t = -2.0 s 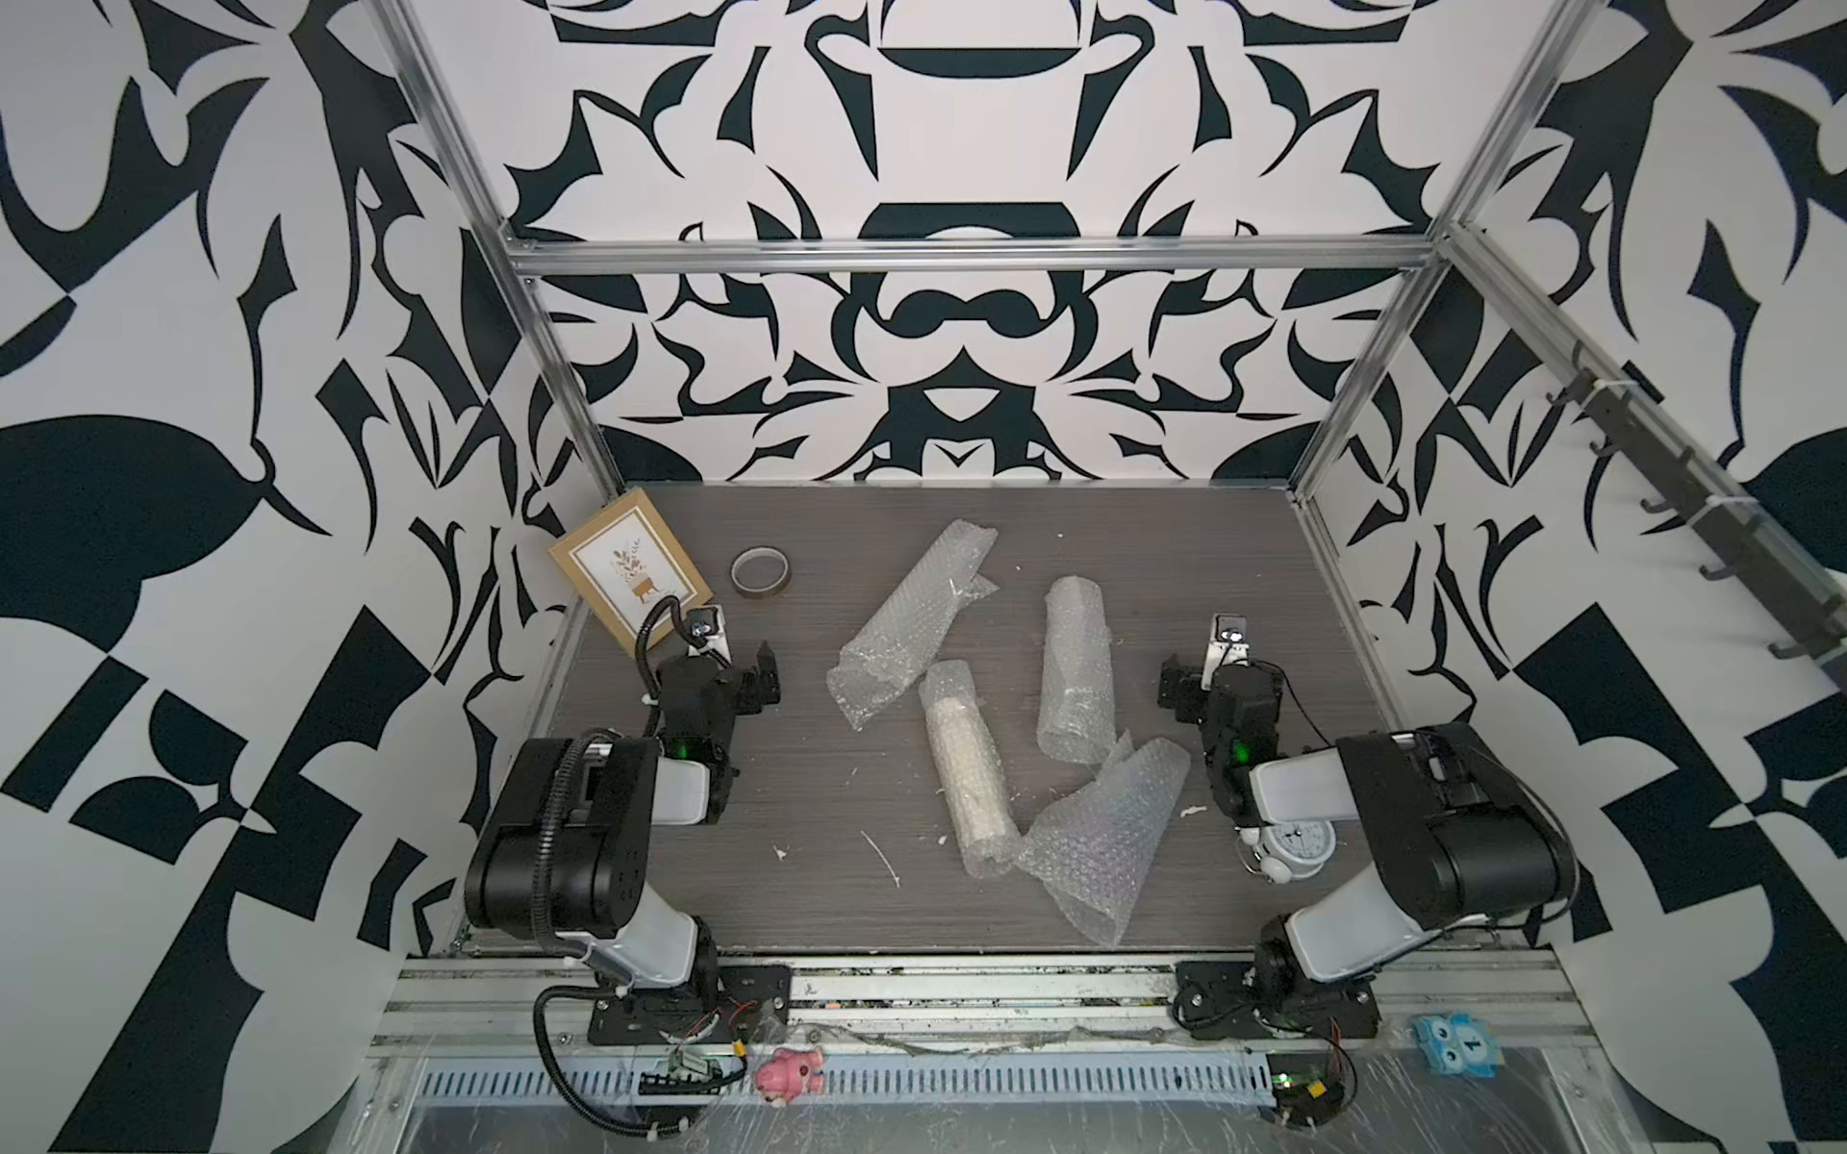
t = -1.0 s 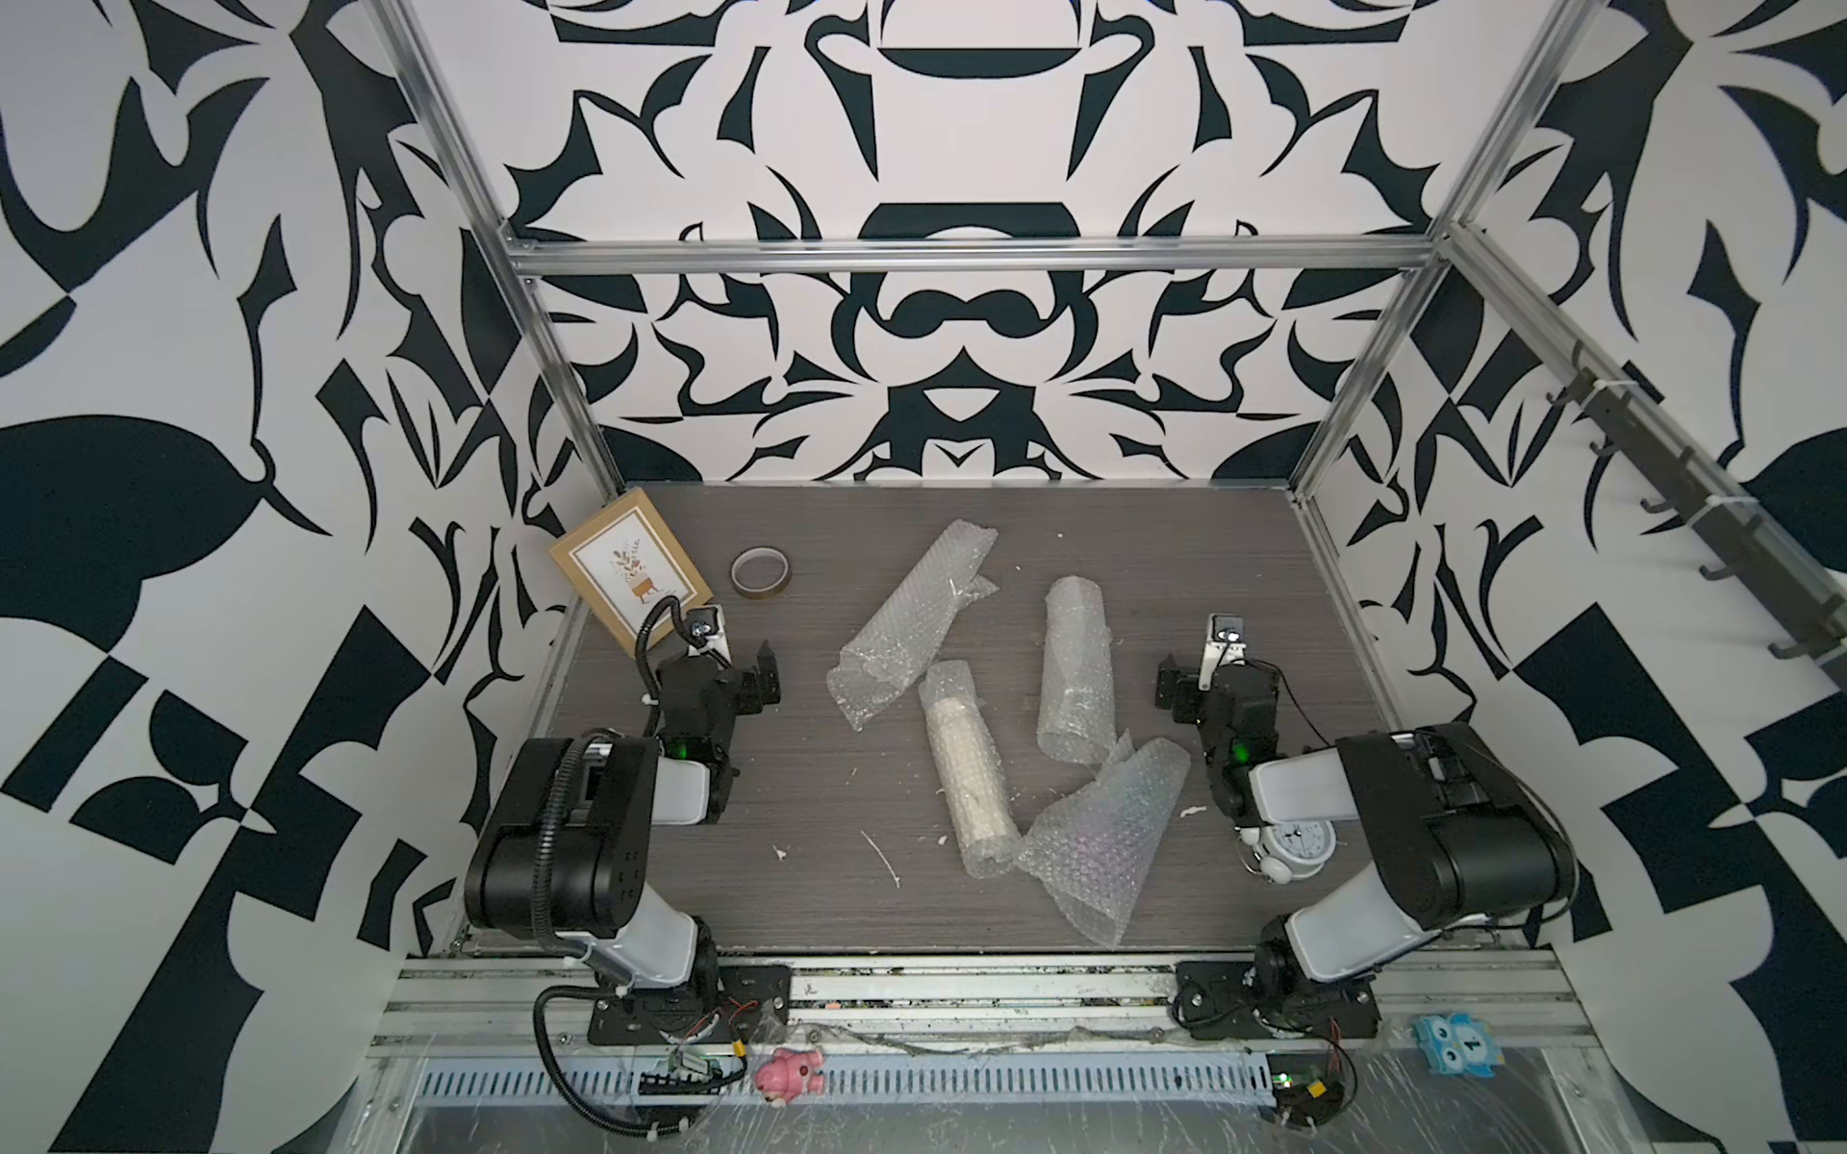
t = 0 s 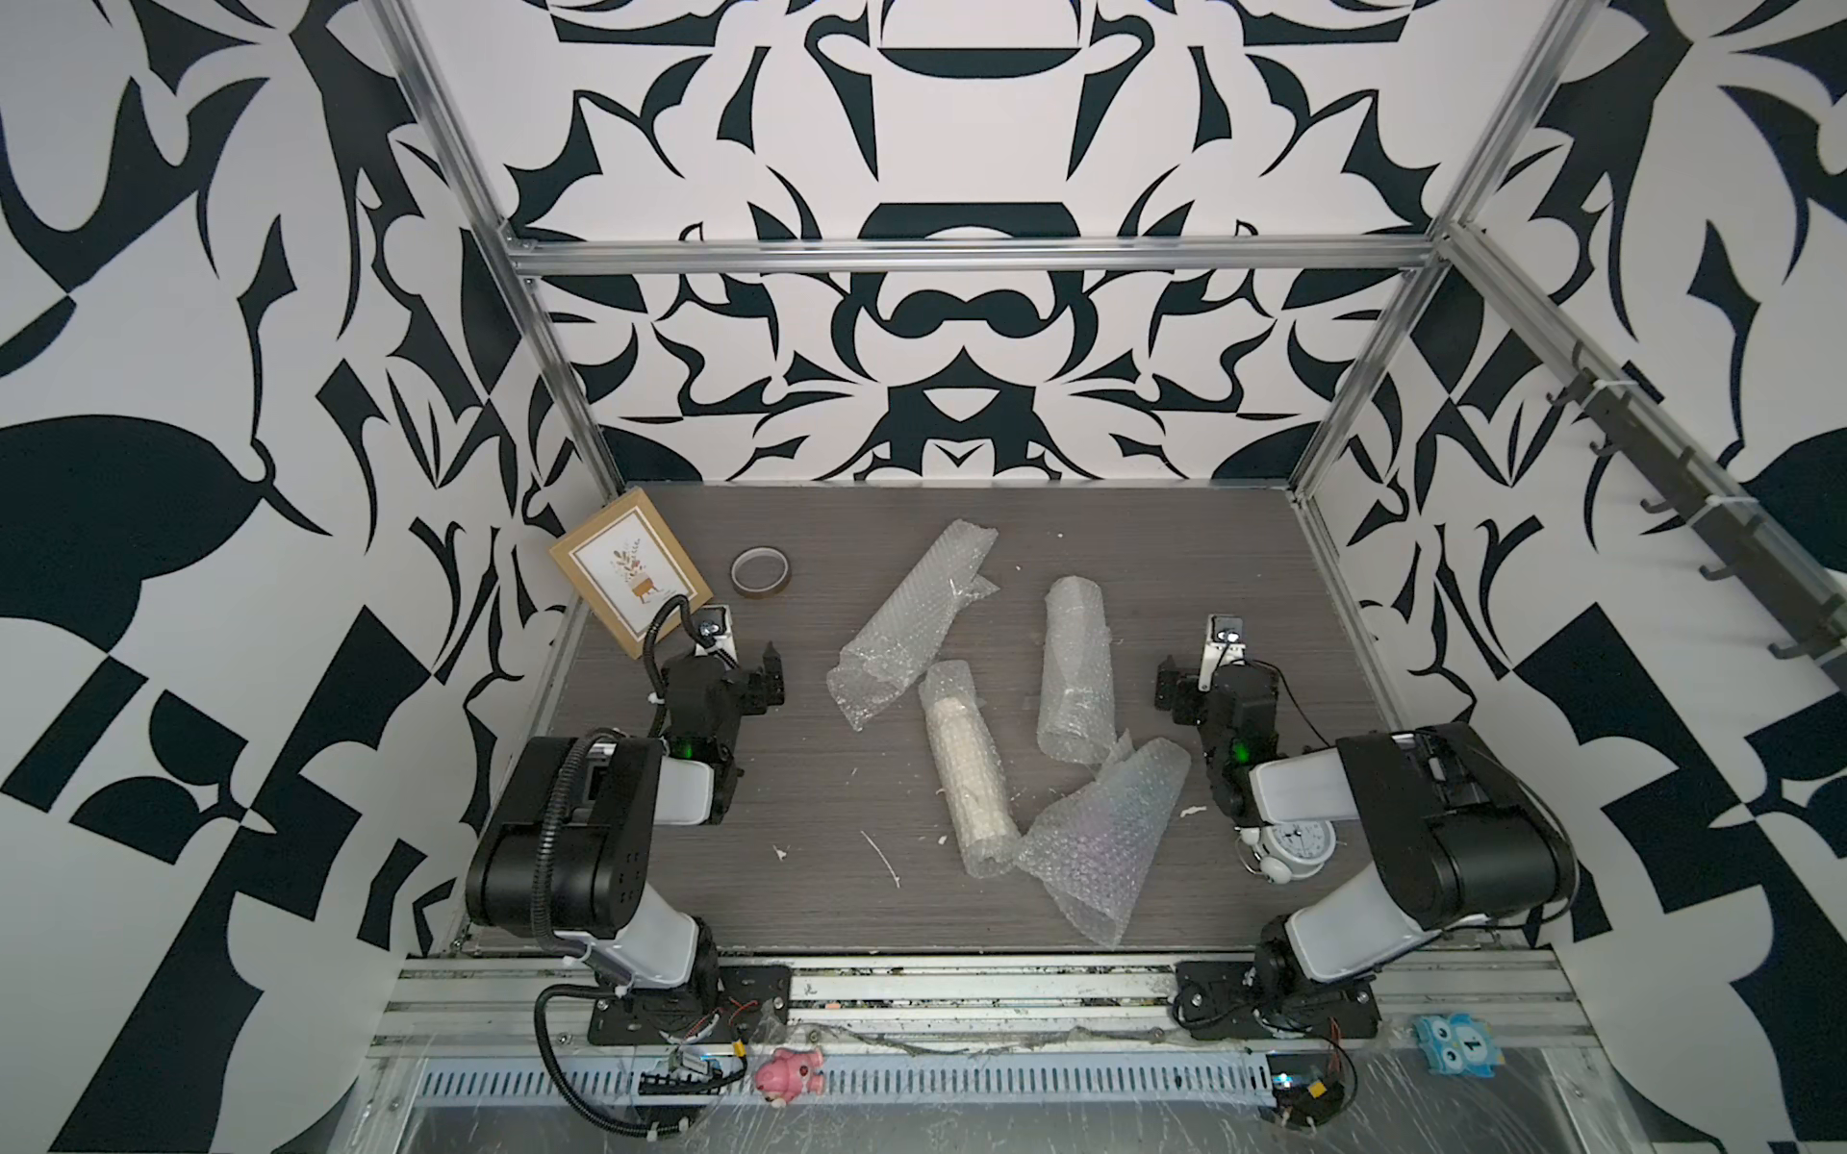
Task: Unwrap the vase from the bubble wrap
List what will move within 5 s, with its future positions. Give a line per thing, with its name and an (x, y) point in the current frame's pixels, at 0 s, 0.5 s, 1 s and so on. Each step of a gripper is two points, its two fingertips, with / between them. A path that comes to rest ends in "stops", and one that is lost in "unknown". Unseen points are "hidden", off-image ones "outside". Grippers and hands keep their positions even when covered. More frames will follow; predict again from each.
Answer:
left gripper: (771, 643)/(771, 658) (771, 643)/(771, 658) (773, 632)/(774, 646) (767, 597)/(773, 613) (806, 575)/(812, 593) (880, 571)/(880, 591) (921, 603)/(921, 623) (926, 609)/(926, 629) (932, 612)/(932, 632) (943, 616)/(943, 637) (956, 618)/(955, 638)
right gripper: (1169, 655)/(1166, 669) (1169, 655)/(1166, 669) (1193, 639)/(1186, 654) (1212, 623)/(1202, 638) (1165, 624)/(1157, 644) (1076, 635)/(1074, 664) (1048, 632)/(1045, 666) (1027, 640)/(1030, 675) (1036, 643)/(1039, 678) (1025, 645)/(1023, 670) (1024, 644)/(1019, 661)

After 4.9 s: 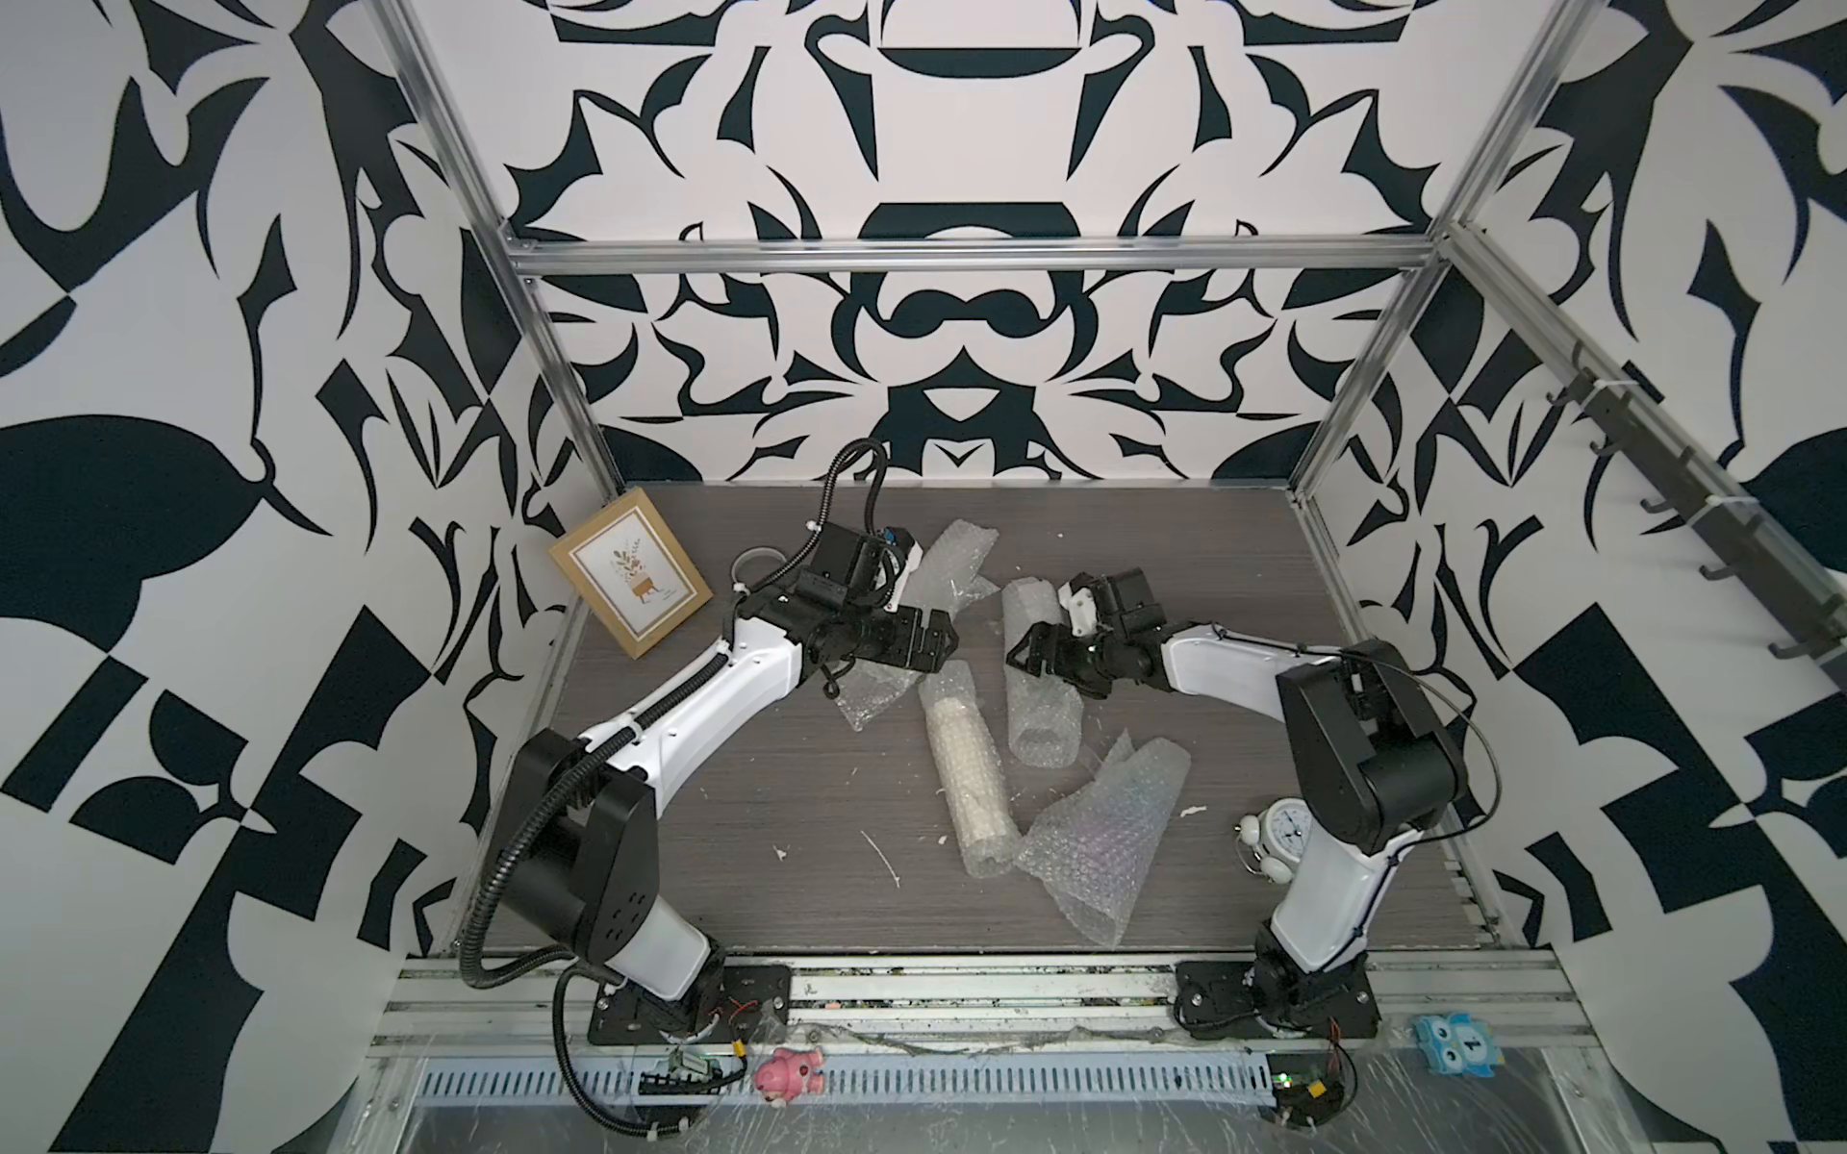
left gripper: (952, 620)/(952, 640) (969, 608)/(967, 628) (979, 610)/(976, 627) (952, 574)/(950, 589) (947, 560)/(944, 571) (944, 560)/(941, 571) (938, 565)/(935, 577) (932, 571)/(929, 583) (929, 571)/(926, 583) (915, 586)/(912, 597) (915, 594)/(912, 606)
right gripper: (1016, 646)/(1010, 664) (1057, 634)/(1056, 653) (1070, 624)/(1070, 647) (1039, 623)/(1048, 652) (998, 617)/(1013, 643) (987, 629)/(1007, 655) (1007, 615)/(1023, 639) (1027, 600)/(1039, 623) (1033, 609)/(1045, 635) (978, 638)/(1001, 664) (980, 642)/(1004, 668)

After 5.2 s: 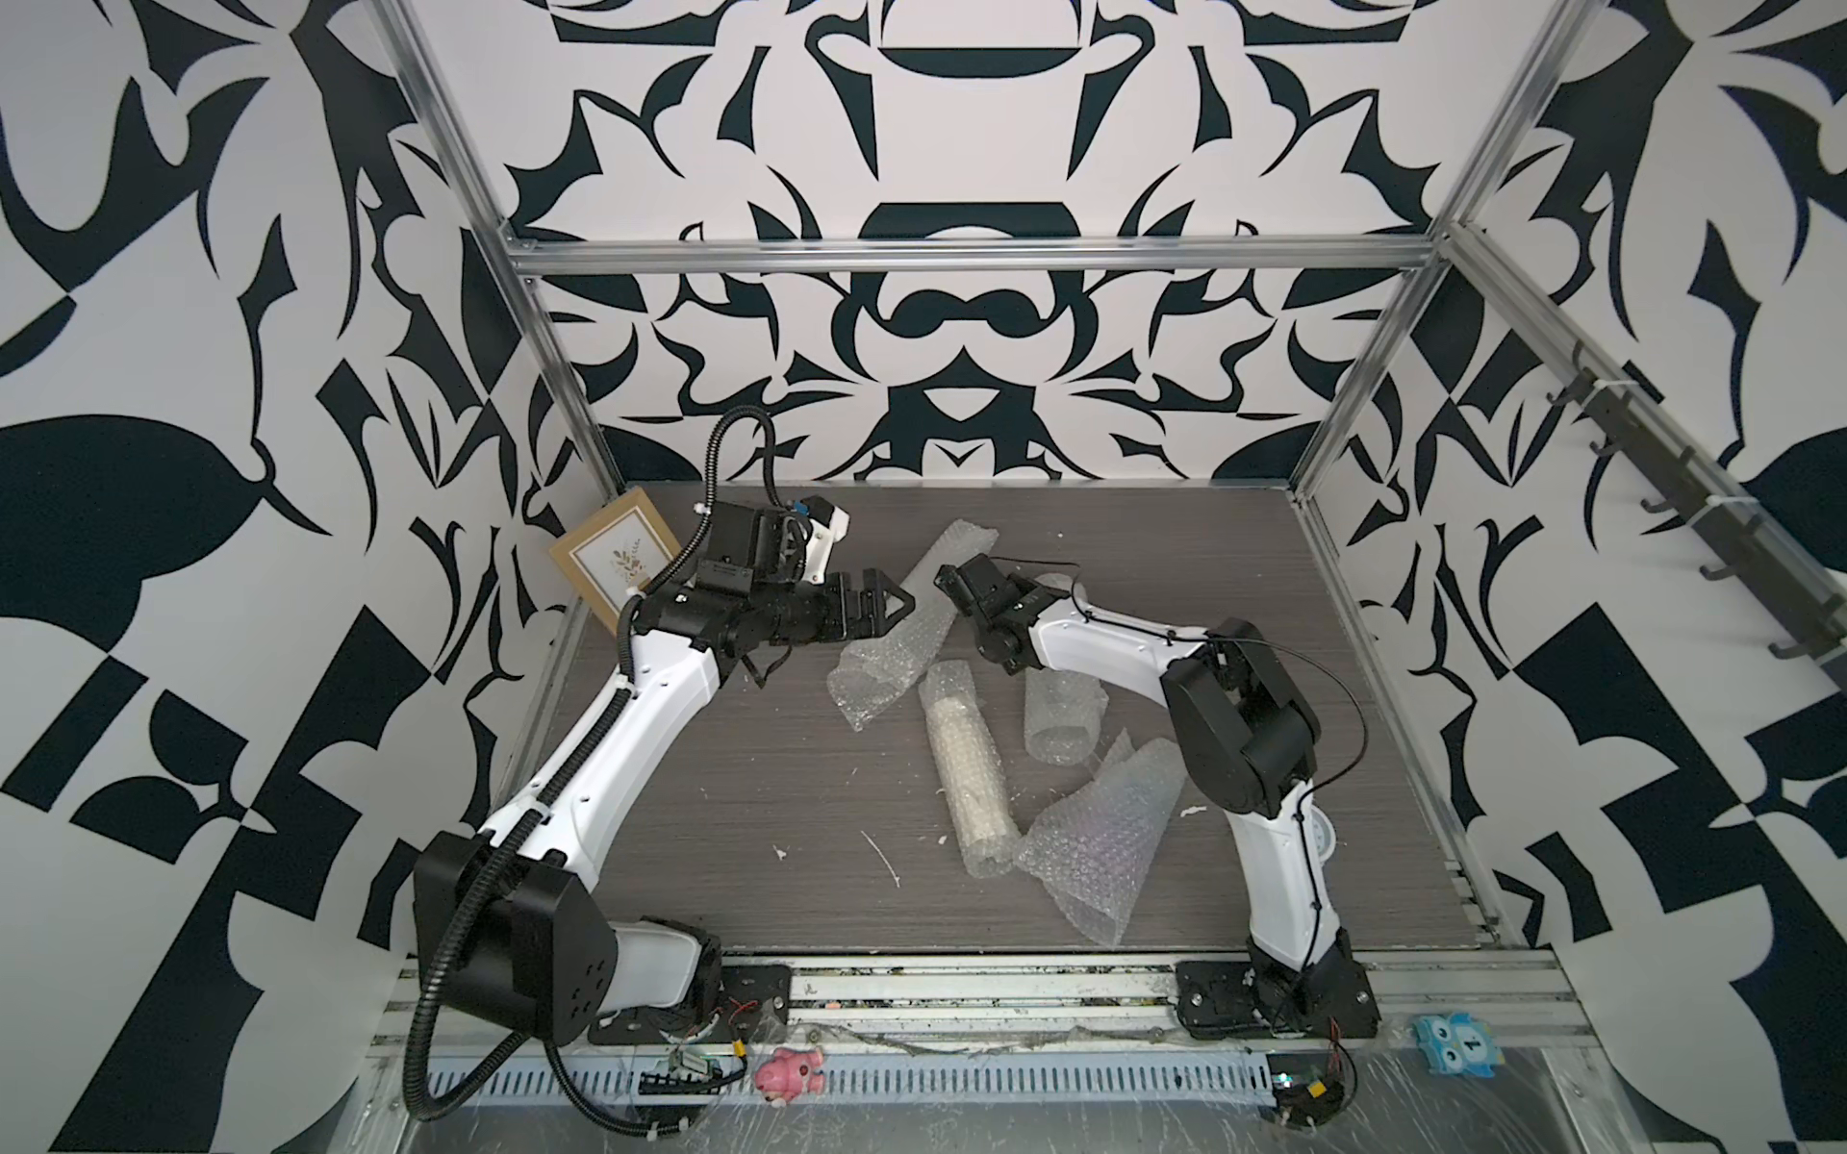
left gripper: (915, 597)/(912, 609) (921, 595)/(918, 607) (940, 609)/(937, 621) (979, 636)/(975, 650) (1003, 656)/(997, 671) (1014, 684)/(1005, 698) (1021, 684)/(1012, 696) (1017, 686)/(1009, 698) (1034, 683)/(1025, 695) (1082, 681)/(1073, 693) (1110, 679)/(1101, 692)
right gripper: (981, 643)/(1004, 669) (1009, 616)/(1028, 642) (1087, 605)/(1093, 629) (1113, 606)/(1114, 625) (1129, 577)/(1126, 593) (1112, 616)/(1112, 628) (1102, 626)/(1102, 638) (1102, 629)/(1102, 641) (1106, 634)/(1106, 645) (1130, 648)/(1130, 660) (1160, 656)/(1160, 670)

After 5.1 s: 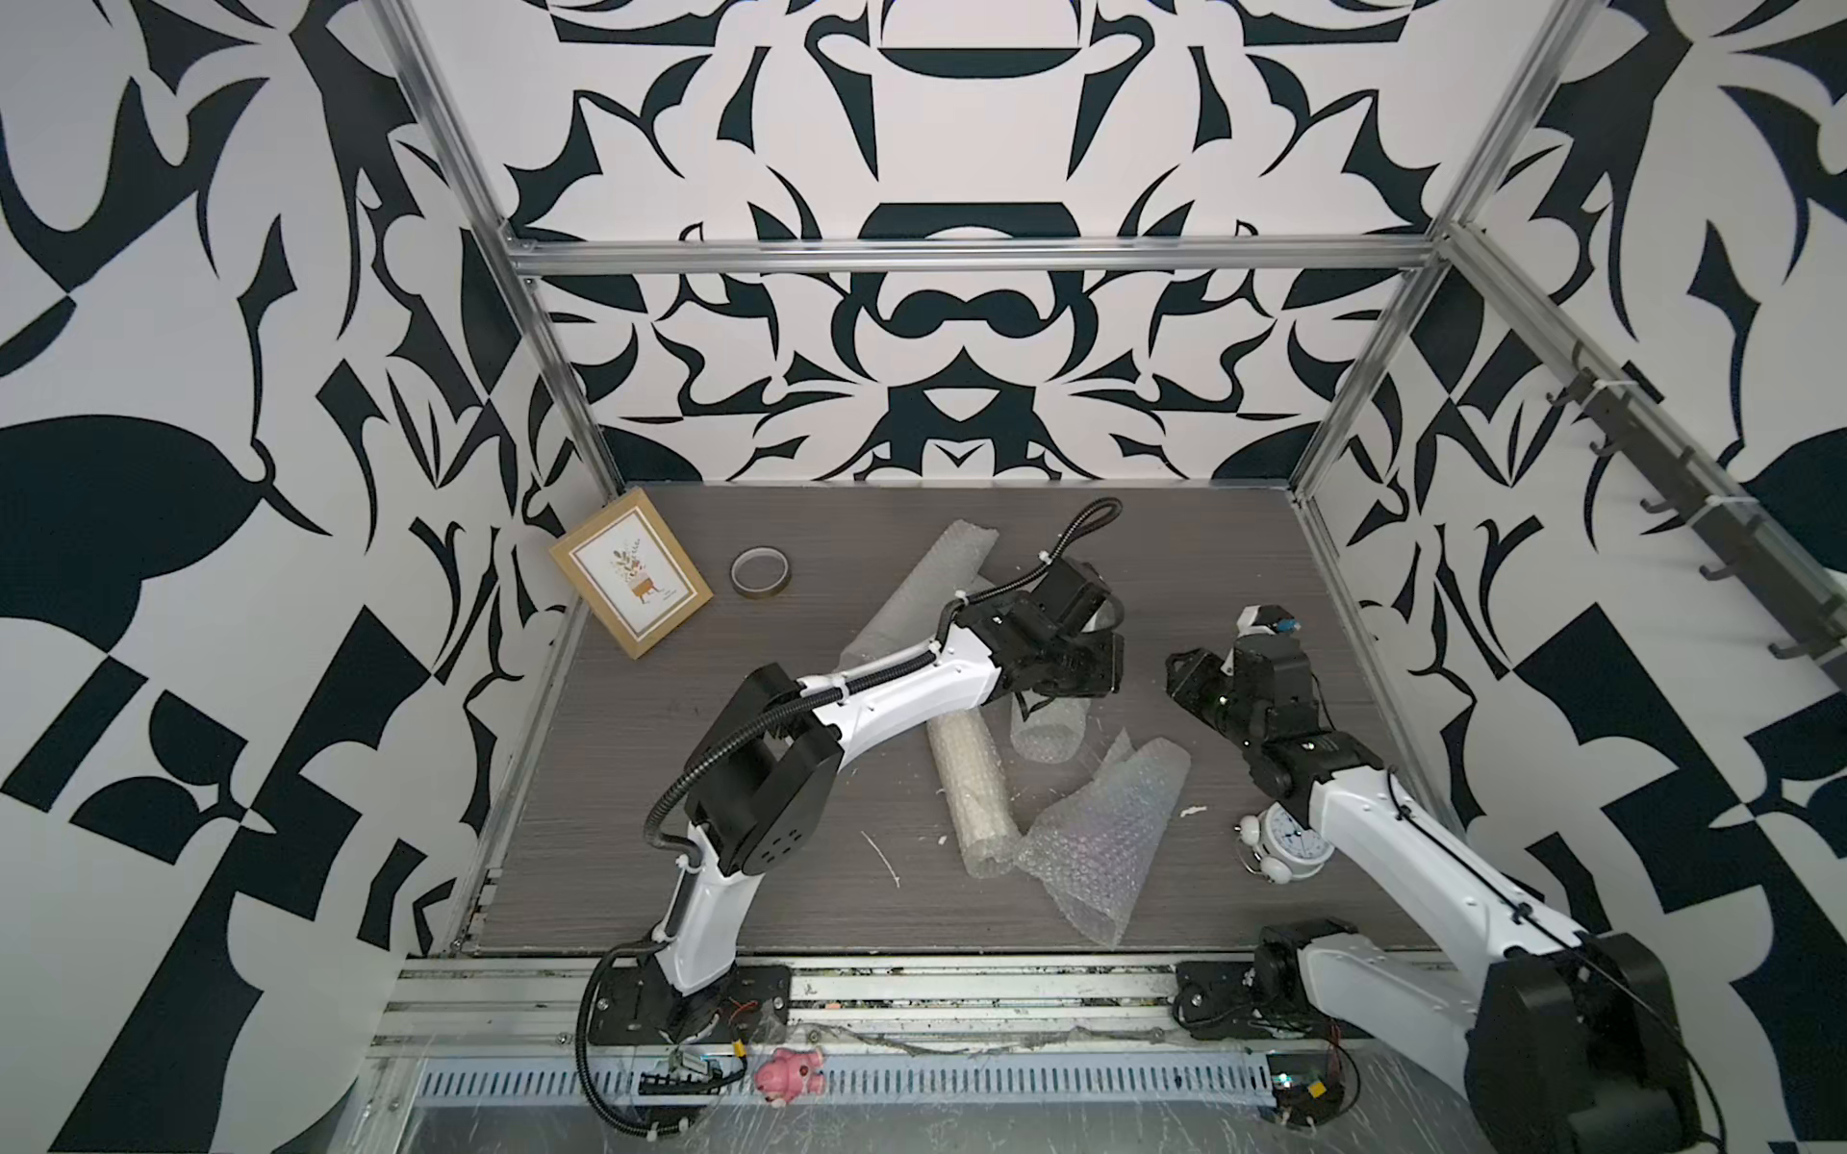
clear glass vase: (1045, 666) (1042, 666) (1033, 666) (1033, 666) (1036, 665) (1039, 664) (1078, 654) (1114, 641) (1125, 638) (1117, 638) (1108, 638)
bubble wrap sheet: (1053, 666) (1065, 670) (1065, 672) (1065, 672) (1068, 671) (1071, 669) (1110, 655) (1147, 645) stops
left gripper: (1117, 678)/(1108, 692) (1138, 674)/(1130, 685) (1127, 640)/(1122, 651) (1017, 570)/(1014, 581) (1007, 587)/(1003, 598) (1010, 606)/(1004, 617) (1006, 617)/(1000, 628) (1005, 613)/(1000, 625) (1005, 604)/(999, 616) (999, 606)/(991, 620) (993, 609)/(984, 623)
right gripper: (1169, 658)/(1169, 672) (1183, 660)/(1180, 674) (1172, 648)/(1169, 664) (1128, 625)/(1128, 645) (1120, 638)/(1122, 653) (1120, 649)/(1126, 658) (1154, 630)/(1157, 639) (1188, 620)/(1191, 628) (1182, 613)/(1185, 623) (1149, 608)/(1154, 621) (1117, 603)/(1123, 620)

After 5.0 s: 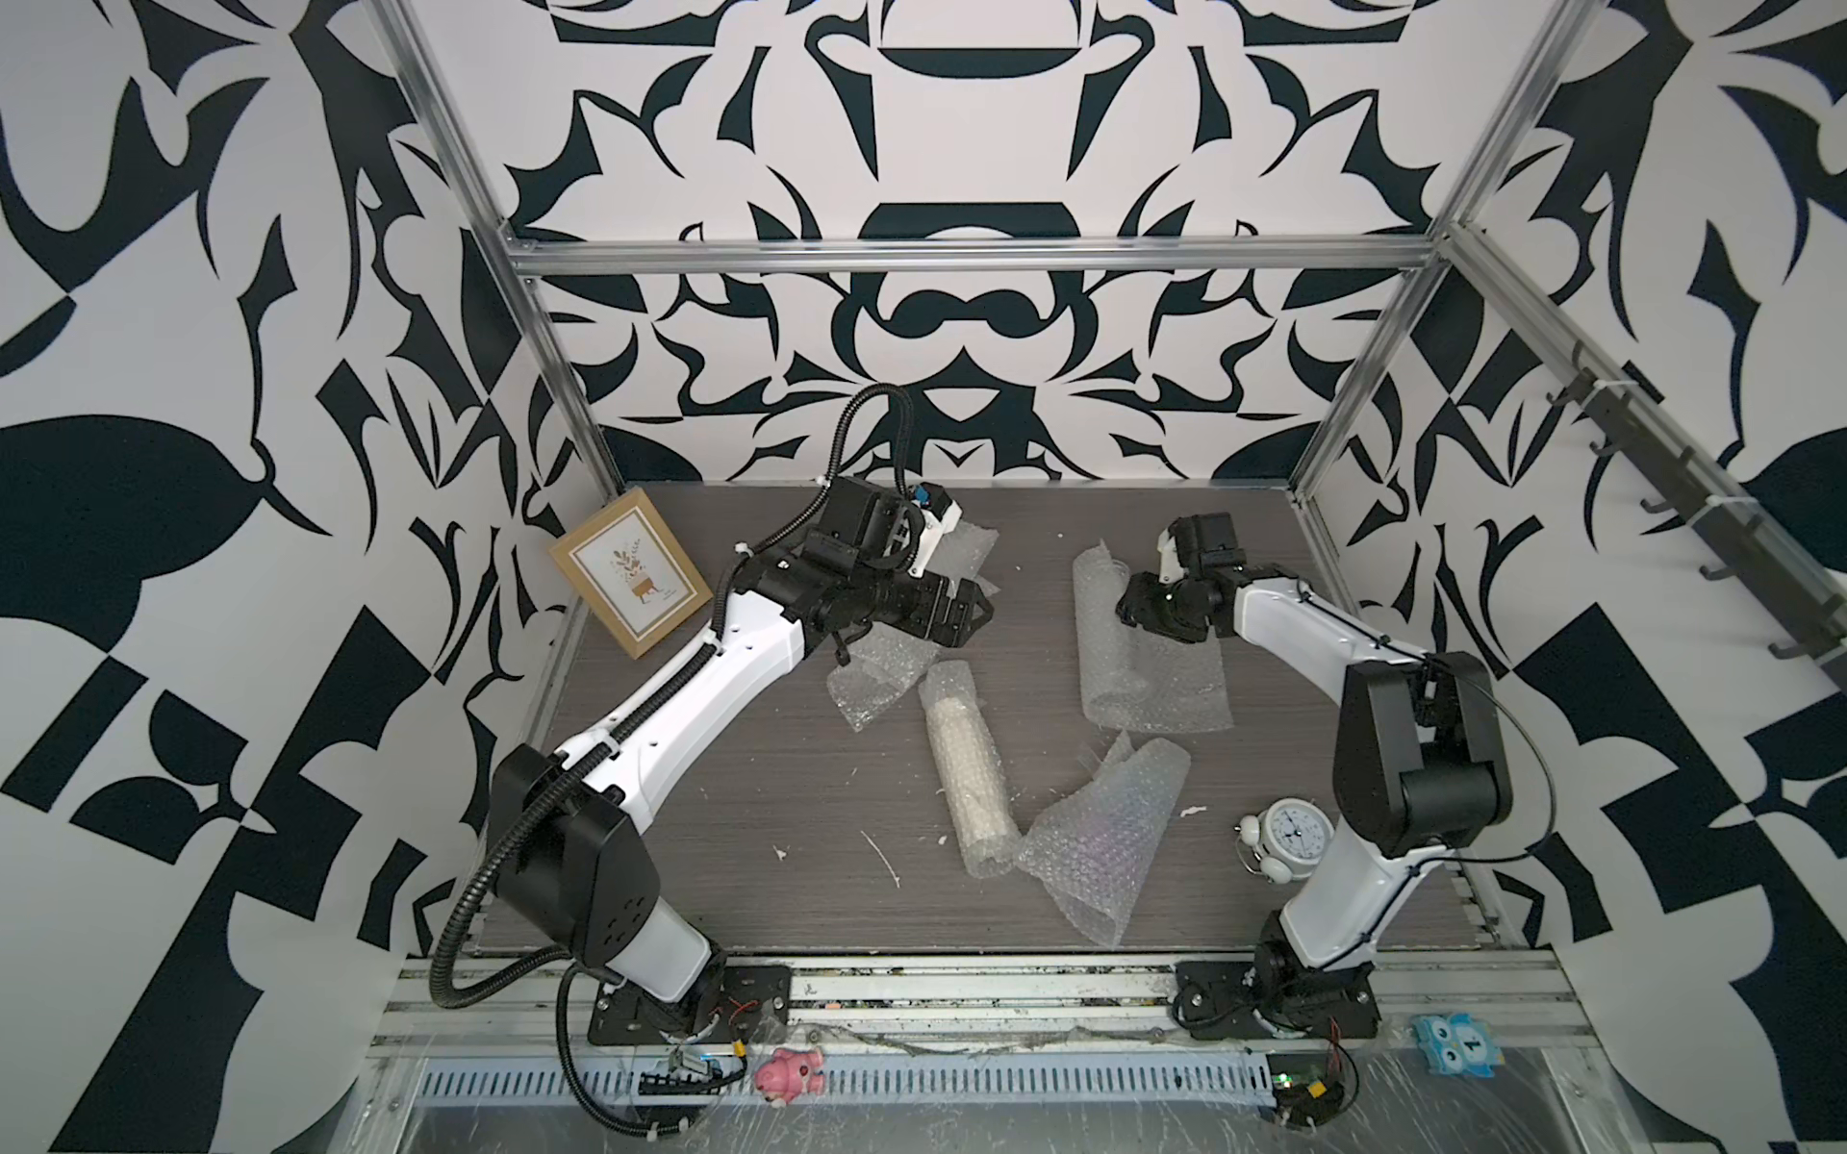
bubble wrap sheet: (1149, 643) (1131, 643) (1117, 649) (1117, 649) (1117, 649) (1117, 649) (1117, 649) (1117, 647) (1115, 632) (1109, 614) (1103, 612)
right gripper: (1117, 603)/(1123, 620) (1088, 597)/(1094, 615) (1074, 594)/(1076, 615) (1071, 592)/(1076, 615) (1071, 583)/(1084, 599) (1071, 574)/(1092, 583) (1071, 574)/(1095, 583) (1075, 566)/(1101, 575) (1090, 555)/(1115, 564) (1109, 572)/(1127, 587) (1119, 603)/(1128, 629)

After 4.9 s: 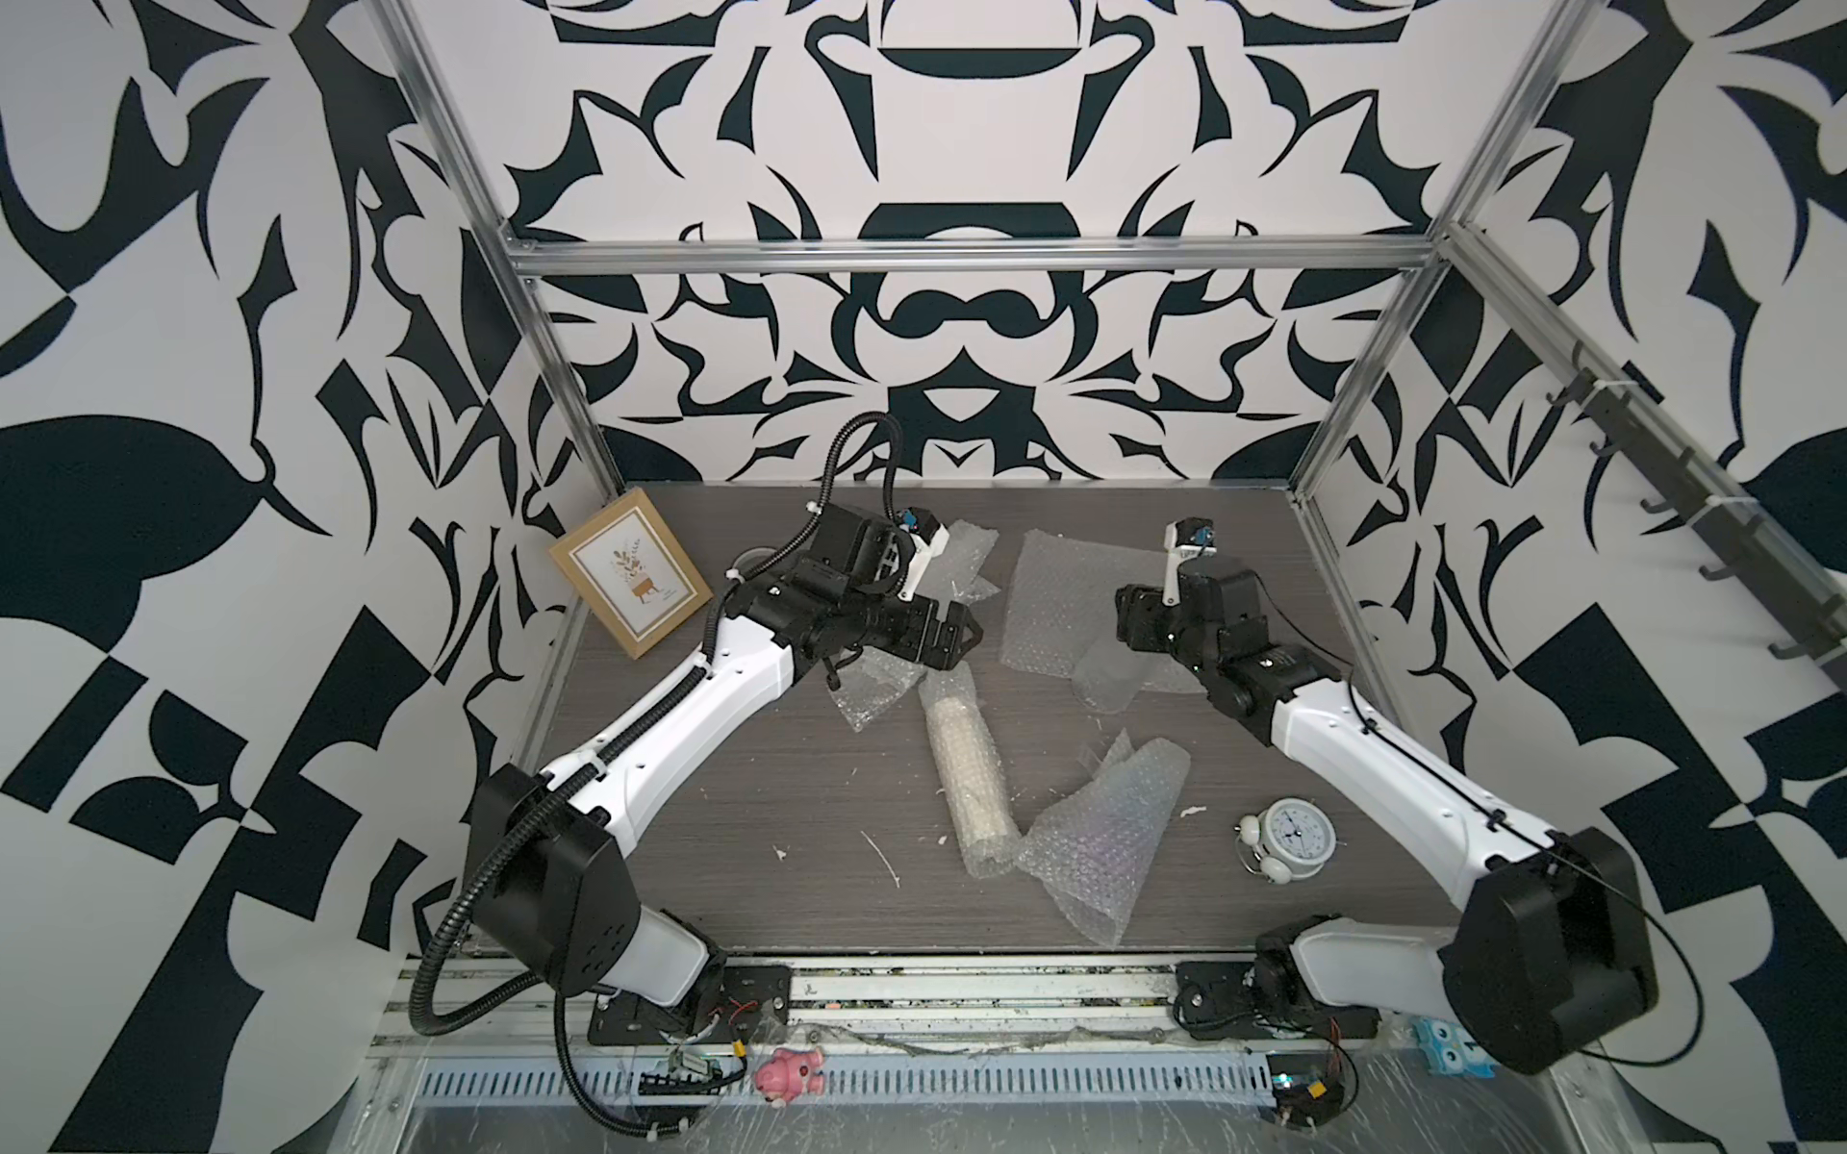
clear glass vase: (1120, 655) (1103, 657) (1088, 654) (1071, 652) (1062, 652) (1062, 652) (1072, 646) (1075, 617) (1083, 597) (1140, 579) (1218, 563)
right gripper: (1123, 603)/(1131, 629) (1106, 603)/(1114, 629) (1087, 599)/(1095, 625) (1066, 595)/(1075, 621) (1050, 601)/(1059, 627) (1050, 603)/(1059, 629) (1056, 589)/(1066, 615) (1056, 560)/(1067, 586) (1063, 542)/(1074, 568) (1130, 518)/(1143, 543) (1215, 496)/(1229, 519)

